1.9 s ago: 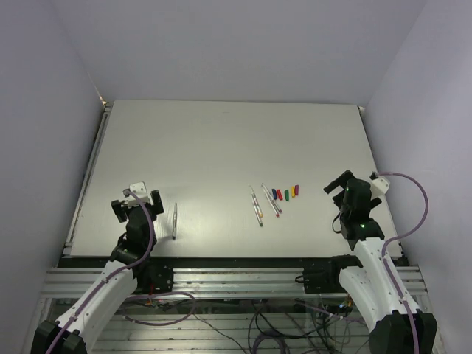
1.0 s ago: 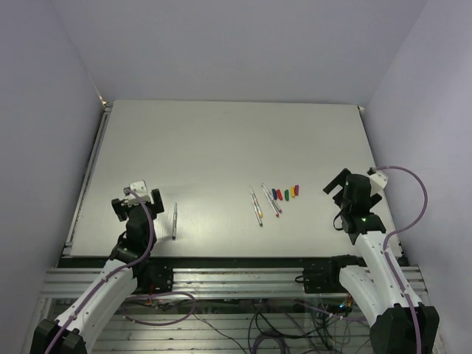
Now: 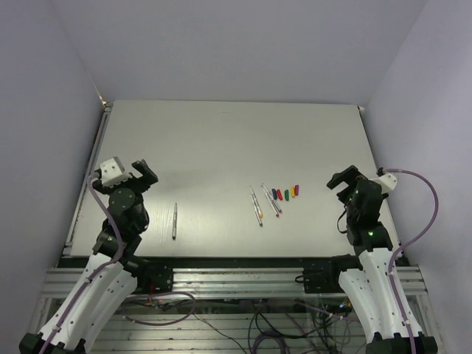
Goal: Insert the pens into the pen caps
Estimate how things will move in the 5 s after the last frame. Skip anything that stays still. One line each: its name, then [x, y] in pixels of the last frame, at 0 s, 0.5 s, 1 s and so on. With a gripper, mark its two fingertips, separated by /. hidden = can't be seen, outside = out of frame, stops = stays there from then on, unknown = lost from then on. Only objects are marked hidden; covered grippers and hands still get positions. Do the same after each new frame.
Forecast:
white pen with blue end: [175, 221] [175, 221] [175, 221] [175, 221] [175, 221] [175, 221] [175, 221] [175, 221] [179, 220] [184, 217] [207, 218]
robot's left gripper: [118, 171]/[142, 160] [131, 168]/[155, 159] [140, 174]/[163, 165] [151, 197]/[173, 189] [158, 214]/[181, 208] [166, 220]/[189, 216] [166, 224]/[188, 220] [173, 221]/[189, 219] [180, 220]/[181, 220] [185, 218]/[185, 218] [212, 219]/[212, 219]
robot's right gripper: [336, 174]/[357, 191] [343, 169]/[365, 187] [344, 163]/[365, 181] [341, 166]/[360, 182] [341, 169]/[360, 184] [337, 170]/[356, 183] [336, 171]/[354, 183] [333, 172]/[352, 185] [334, 172]/[354, 185] [334, 174]/[353, 186] [332, 181]/[336, 183]

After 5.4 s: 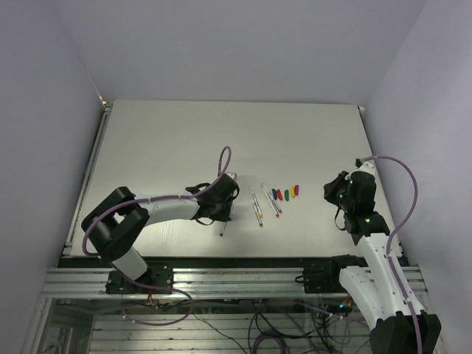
white pen with blue end: [228, 218] [227, 213] [219, 215] [217, 219] [217, 220] [217, 220] [217, 220] [217, 220] [221, 217] [235, 206] [254, 199]
blue pen cap: [274, 194] [274, 194] [274, 194] [274, 194] [274, 194] [274, 194] hidden hidden hidden [274, 156] [272, 158]
robot's left gripper: [229, 219]/[229, 219] [229, 210]/[229, 210] [220, 215]/[220, 215] [218, 217]/[218, 217] [218, 218]/[218, 218] [218, 219]/[218, 219] [218, 219]/[218, 219] [218, 220]/[218, 220] [218, 219]/[218, 219] [232, 206]/[232, 206] [256, 200]/[256, 200]
robot's right gripper: [325, 185]/[326, 186] [293, 188]/[298, 188] [274, 186]/[281, 185] [270, 185]/[275, 184] [270, 186]/[276, 185] [270, 187]/[275, 187] [271, 190]/[276, 189] [273, 191]/[275, 191] [272, 185]/[274, 185] [274, 150]/[275, 150] [273, 151]/[274, 151]

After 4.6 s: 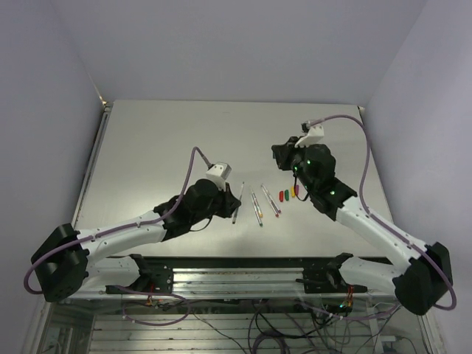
white pen with blue end: [238, 203] [256, 198] [261, 194] [263, 194] [263, 194] [260, 194] [254, 194] [246, 194] [239, 192] [231, 188] [216, 185]
blue pen cap: [274, 156] [272, 159] [269, 163] [269, 165] [267, 167] [263, 173] [254, 177] [246, 178] [239, 175] [230, 170] [217, 170]
robot's left gripper: [240, 203]/[240, 203] [260, 197]/[260, 197] [263, 195]/[263, 195] [264, 196]/[264, 196] [263, 195]/[263, 195] [261, 193]/[261, 193] [254, 193]/[254, 193] [247, 192]/[247, 192] [239, 190]/[239, 190] [236, 188]/[236, 188] [212, 181]/[212, 181]
robot's right gripper: [274, 147]/[276, 147] [271, 153]/[272, 152] [270, 156]/[271, 155] [270, 158]/[271, 157] [269, 160]/[270, 160] [264, 167]/[265, 166] [255, 173]/[255, 172] [246, 175]/[247, 174] [237, 174]/[238, 174] [230, 167]/[243, 162] [260, 144]/[286, 143]

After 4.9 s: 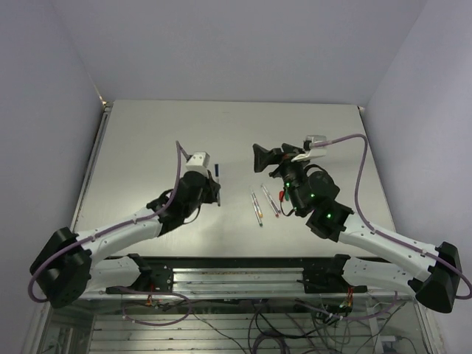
white pen with blue end: [218, 187] [204, 171] [201, 166] stops
blue pen cap: [217, 170] hidden hidden hidden [199, 153] stops
robot's left gripper: [218, 185]/[218, 185] [202, 166]/[202, 166] [200, 164]/[204, 163] [196, 166]/[208, 164] [198, 169]/[210, 167] [238, 201]/[250, 203] [248, 206]/[261, 208] [246, 211]/[258, 214] [247, 211]/[258, 214] [249, 212]/[260, 214] [247, 212]/[256, 214]
robot's right gripper: [255, 144]/[282, 143] [274, 149]/[300, 152] [282, 155]/[307, 159] [280, 158]/[307, 163] [286, 158]/[313, 165] [292, 171]/[315, 179] [296, 177]/[318, 186] [297, 178]/[318, 187] [296, 178]/[317, 188] stops

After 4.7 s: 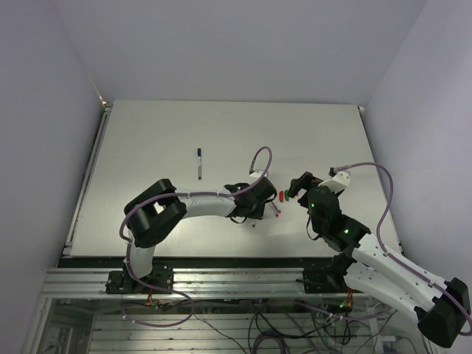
white pen with green end: [254, 210] [251, 210] [245, 209] [236, 206] [235, 206] [235, 206] [230, 208] [220, 212] [221, 210] [225, 213] [227, 214]
robot's left gripper: [249, 212]/[260, 214] [244, 212]/[252, 214] [239, 211]/[245, 212] [231, 207]/[237, 208] [230, 208]/[234, 209] [230, 209]/[232, 209] [229, 208]/[231, 208] [217, 211]/[219, 211] [221, 209]/[222, 209] [226, 211]/[228, 211] [227, 213]/[228, 213]
robot's right gripper: [293, 180]/[315, 189] [292, 180]/[313, 189] [292, 180]/[313, 189] [291, 181]/[312, 190] [291, 182]/[312, 191] [292, 182]/[312, 192] [301, 186]/[316, 194] [299, 191]/[305, 193] [289, 195]/[294, 196] [284, 192]/[293, 193] [283, 190]/[290, 191]

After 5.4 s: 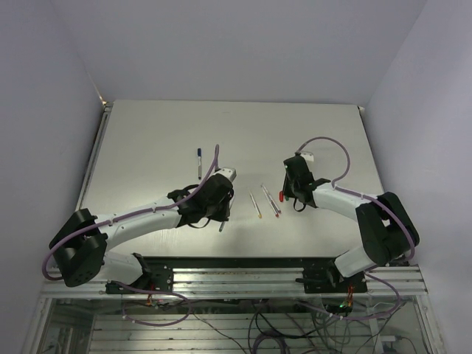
white pen with green end: [227, 214] [227, 214] [227, 215] [227, 215] [227, 215] [228, 215] [228, 215] [229, 214] [241, 204] [260, 200] [270, 196]
green pen cap: [287, 195] [287, 195] hidden hidden hidden hidden hidden hidden hidden [286, 165] [287, 161]
robot's left gripper: [227, 213]/[228, 213] [228, 214]/[229, 214] [228, 214]/[229, 214] [227, 214]/[228, 215] [227, 215]/[228, 215] [228, 215]/[229, 215] [228, 214]/[229, 214] [229, 213]/[230, 214] [241, 204]/[242, 204] [261, 201]/[262, 202] [272, 198]/[272, 198]
robot's right gripper: [286, 189]/[292, 190] [284, 189]/[290, 190] [284, 190]/[289, 191] [284, 190]/[289, 191] [283, 191]/[288, 192] [282, 193]/[287, 194] [283, 193]/[285, 193] [288, 188]/[289, 188] [287, 167]/[289, 167] [288, 161]/[289, 161] [290, 157]/[292, 156]

